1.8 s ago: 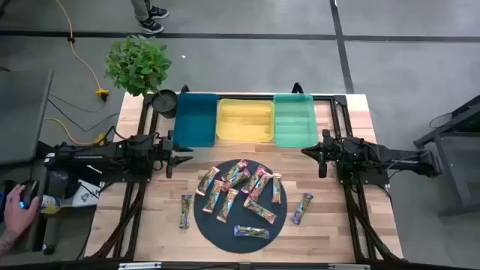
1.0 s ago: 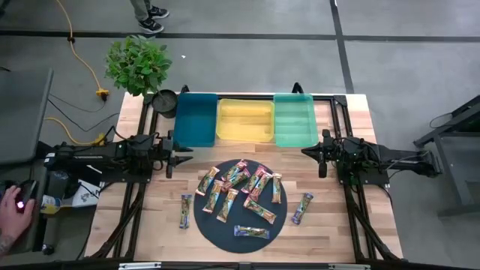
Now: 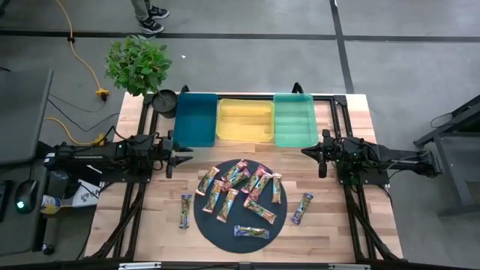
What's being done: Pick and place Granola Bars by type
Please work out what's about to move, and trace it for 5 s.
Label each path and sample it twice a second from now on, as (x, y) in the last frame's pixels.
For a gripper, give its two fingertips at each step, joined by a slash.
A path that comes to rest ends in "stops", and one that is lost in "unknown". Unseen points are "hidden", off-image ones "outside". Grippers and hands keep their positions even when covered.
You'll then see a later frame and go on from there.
robot's right gripper: (302, 152)/(302, 152) (302, 152)/(302, 152) (302, 152)/(302, 152) (302, 147)/(302, 147) (301, 150)/(301, 150) (302, 149)/(302, 149) (296, 149)/(296, 146) (288, 152)/(288, 147) (298, 176)/(296, 171) (309, 194)/(305, 190) (314, 205)/(306, 198)

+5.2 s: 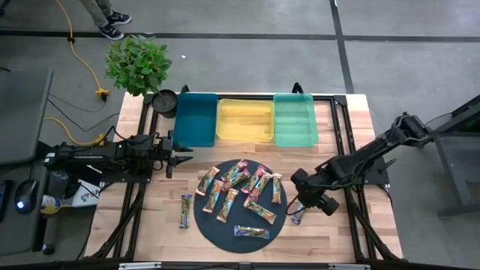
blue-ended granola bar: (302, 208) (302, 208) (302, 208) (300, 208) (300, 208) (299, 208) (299, 208) (297, 208) (292, 212) (270, 224) (250, 203)
robot's right gripper: (310, 205)/(302, 197) (309, 206)/(302, 198) (306, 205)/(299, 197) (310, 207)/(302, 200) (308, 206)/(301, 199) (307, 205)/(302, 200) (306, 204)/(302, 200) (305, 203)/(303, 200) (298, 210)/(296, 207) (275, 222)/(272, 219) (247, 198)/(247, 193)

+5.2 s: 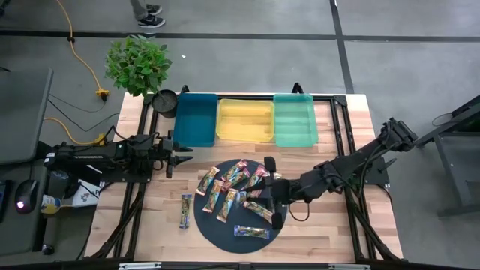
blue-ended granola bar: (243, 197) (242, 193) (252, 162) (262, 130) (272, 100) (285, 86) (298, 71) (299, 81) (298, 107) (298, 118) (298, 124)
robot's right gripper: (245, 196)/(245, 191) (245, 193)/(245, 188) (245, 181)/(245, 176) (257, 141)/(257, 137) (275, 99)/(276, 95) (290, 74)/(292, 71) (297, 72)/(299, 70) (306, 89)/(308, 86) (303, 115)/(305, 113) (301, 132)/(303, 130) (300, 132)/(302, 130)

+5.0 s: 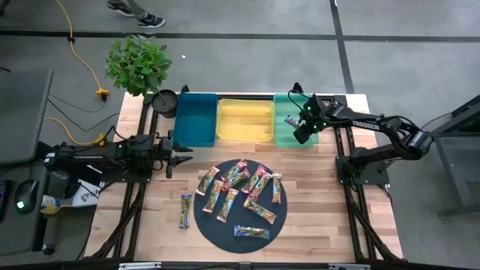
blue-ended granola bar: (298, 124) (296, 127) (295, 130) (295, 131) (294, 133) (294, 134) (294, 134) (294, 134) hidden (294, 134) (294, 134)
robot's right gripper: (300, 132)/(302, 130) (300, 134)/(301, 132) (299, 135)/(301, 133) (299, 136)/(300, 134) (298, 137)/(300, 134) (297, 138)/(300, 133) (293, 128)/(296, 122) (282, 129)/(281, 124) (279, 159)/(275, 154) (265, 185)/(261, 176) (255, 195)/(252, 183)

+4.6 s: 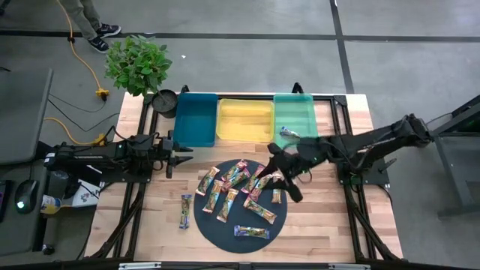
robot's right gripper: (264, 188)/(260, 178) (250, 197)/(248, 186) (247, 212)/(246, 202) (255, 222)/(256, 213) (255, 233)/(255, 222) (251, 235)/(250, 223) stops

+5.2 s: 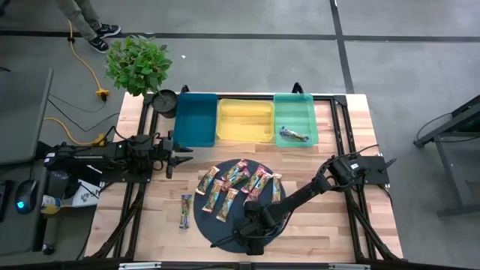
blue-ended granola bar: hidden hidden hidden hidden hidden hidden hidden hidden (236, 219) (228, 199) (230, 196)
robot's right gripper: (248, 236)/(248, 225) (249, 236)/(249, 226) (249, 235)/(249, 227) (250, 235)/(250, 227) (250, 234)/(250, 227) (251, 234)/(250, 229) (252, 236)/(251, 232) (250, 237)/(250, 233) (235, 222)/(235, 217) (231, 199)/(231, 194) (233, 196)/(232, 190)

